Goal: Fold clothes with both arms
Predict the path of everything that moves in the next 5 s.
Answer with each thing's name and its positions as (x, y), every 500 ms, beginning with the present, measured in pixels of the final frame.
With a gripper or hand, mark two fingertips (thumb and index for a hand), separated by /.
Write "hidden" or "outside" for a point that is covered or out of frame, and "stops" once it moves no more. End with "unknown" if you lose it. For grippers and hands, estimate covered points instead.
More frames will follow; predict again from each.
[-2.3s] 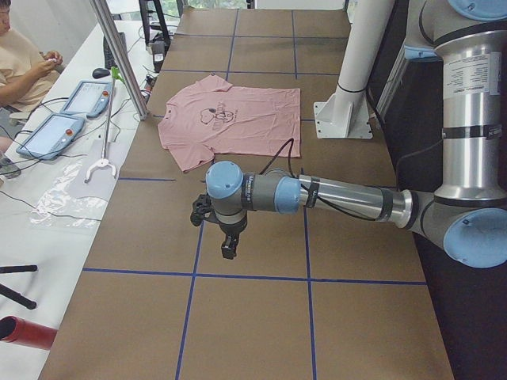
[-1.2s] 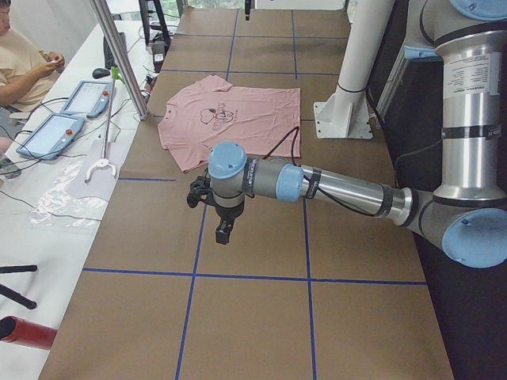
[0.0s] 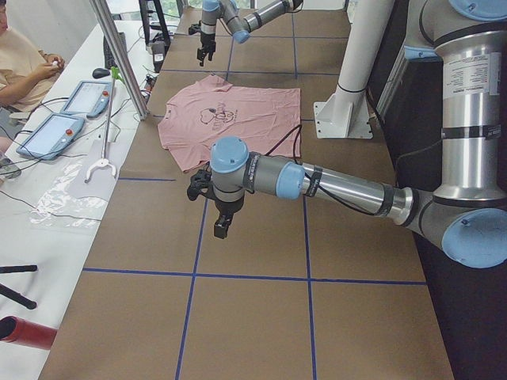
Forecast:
hand on the left: (55, 64)/(59, 67) (48, 57)/(52, 60) (33, 44)/(36, 44) (13, 28)/(14, 23) (8, 25)/(7, 19) (9, 26)/(8, 21) (20, 36)/(20, 33) (57, 67)/(63, 70) stops
robot's left gripper: (223, 235)/(235, 210) (223, 234)/(235, 210) (223, 233)/(234, 209) (222, 232)/(233, 208) (221, 231)/(232, 206) (222, 231)/(233, 206) (223, 229)/(234, 205) (224, 226)/(234, 202) (224, 226)/(234, 201) (219, 219)/(231, 194) (202, 186)/(211, 164)
robot's right gripper: (203, 67)/(211, 62) (199, 74)/(207, 68) (201, 77)/(209, 71) (206, 77)/(213, 72) (209, 77)/(214, 73) (211, 77)/(215, 74) (213, 76)/(214, 76) (209, 79)/(210, 79) (204, 86)/(204, 86) (201, 91)/(206, 87) (199, 78)/(209, 72)

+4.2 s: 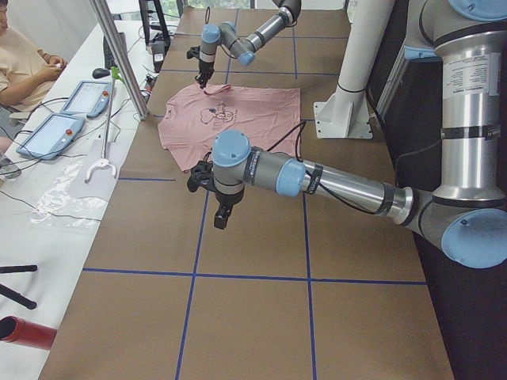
robot's left gripper: (223, 224)/(234, 200) (209, 205)/(219, 181) (198, 173)/(205, 153) (190, 171)/(194, 155) (187, 173)/(190, 162) (183, 173)/(186, 164) (184, 172)/(185, 166) (184, 156)/(184, 156) (192, 131)/(192, 131) (187, 129)/(187, 128) (195, 127)/(196, 117)
robot's right gripper: (203, 89)/(205, 88) (197, 87)/(206, 81) (204, 63)/(214, 59) (214, 44)/(223, 41) (216, 42)/(226, 40) (216, 42)/(225, 40) (215, 43)/(225, 40) (215, 43)/(225, 40) (215, 44)/(225, 41) (215, 44)/(225, 41) (216, 48)/(226, 46)

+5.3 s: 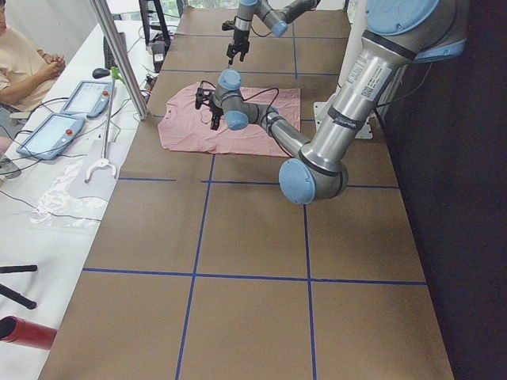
robot's left gripper: (213, 128)/(215, 116) (229, 133)/(231, 119) (229, 133)/(231, 118) (230, 132)/(231, 118) (230, 133)/(231, 119) (231, 135)/(232, 121) (232, 136)/(233, 122) (246, 133)/(245, 119) (289, 140)/(285, 129) (303, 151)/(299, 141) (304, 155)/(300, 145)
robot's right gripper: (232, 66)/(242, 63) (272, 82)/(280, 77) (287, 89)/(294, 84) (289, 91)/(297, 86) (294, 92)/(302, 87) (298, 92)/(304, 89) (301, 90)/(301, 90) stops

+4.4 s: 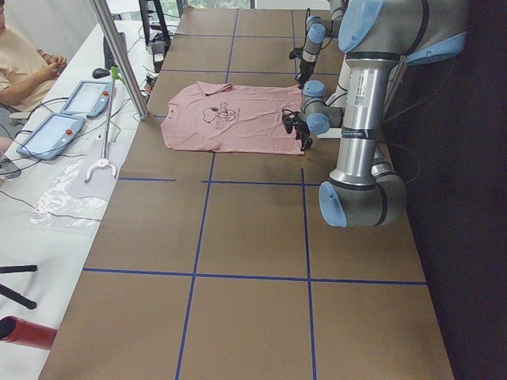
pink T-shirt: (234, 119) (234, 119) (234, 119) (234, 119) (235, 118) (236, 117) (231, 118) (225, 118) (219, 119) (215, 120) (212, 121)
robot's left gripper: (302, 150)/(298, 140) (304, 154)/(299, 144) (304, 155)/(300, 148) (303, 154)/(301, 149) (303, 149)/(303, 149) (311, 138)/(311, 138) (307, 127)/(307, 127) (264, 123)/(264, 122) (220, 135)/(219, 135) (193, 142)/(193, 142) (185, 147)/(185, 147)
robot's right gripper: (301, 89)/(301, 89) (301, 89)/(301, 89) (301, 89)/(301, 88) (301, 89)/(301, 88) (300, 88)/(300, 88) (302, 83)/(302, 82) (295, 71)/(295, 71) (263, 76)/(264, 76) (229, 74)/(229, 74) (210, 78)/(210, 78) (204, 83)/(204, 83)

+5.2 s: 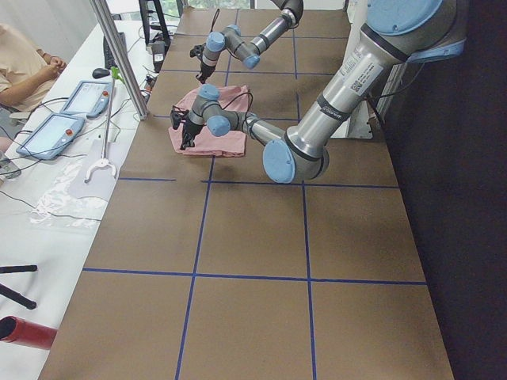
pink T-shirt: (211, 122) (211, 122) (212, 122) (212, 122) (212, 122) (212, 122) (212, 122) (218, 119) (235, 112) (248, 108) (260, 106)
hand on the left: (55, 66)/(61, 69) (57, 66)/(62, 68) (58, 66)/(63, 67) (58, 66)/(64, 67) (59, 67)/(64, 67) (58, 67)/(64, 68) (58, 67)/(64, 69) (58, 67)/(63, 69) (58, 67)/(63, 69) (37, 51)/(39, 50) (10, 31)/(7, 26)
robot's left gripper: (183, 149)/(183, 149) (183, 149)/(183, 148) (185, 145)/(184, 140) (187, 140)/(186, 135) (187, 142)/(186, 137) (187, 143)/(186, 138) (187, 145)/(186, 139) (187, 145)/(186, 139) (188, 142)/(187, 136) (195, 128)/(194, 123) (222, 124)/(221, 117)
robot's right gripper: (204, 84)/(204, 84) (204, 85)/(205, 85) (205, 83)/(211, 80) (232, 83)/(238, 81) (242, 88)/(250, 86) (244, 91)/(250, 88) (245, 91)/(249, 89) (248, 88)/(248, 88) (268, 78)/(268, 78) (307, 77)/(308, 77) (304, 75)/(310, 69)

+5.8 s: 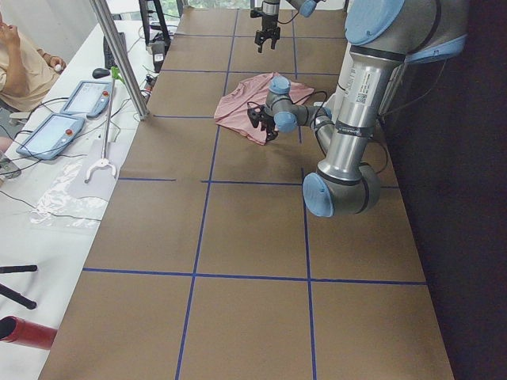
pink T-shirt: (260, 106) (260, 106) (260, 106) (260, 106) (260, 106) (260, 106) (260, 106) (257, 107) (249, 112) (240, 120) (234, 125)
hand on the left: (6, 28)/(2, 23) (5, 28)/(2, 23) (5, 28)/(2, 23) (4, 31)/(1, 27) (4, 36)/(1, 33) (3, 34)/(0, 30) (4, 33)/(1, 29) (4, 33)/(1, 29) (18, 41)/(18, 39) (42, 55)/(46, 55) (56, 63)/(63, 64)
robot's left gripper: (266, 140)/(262, 131) (270, 143)/(266, 134) (266, 143)/(262, 135) (265, 145)/(261, 137) (264, 145)/(261, 139) (264, 146)/(262, 140) (263, 144)/(262, 143) (255, 140)/(255, 140) (231, 139)/(231, 139) (188, 138)/(188, 138) (177, 141)/(177, 139)

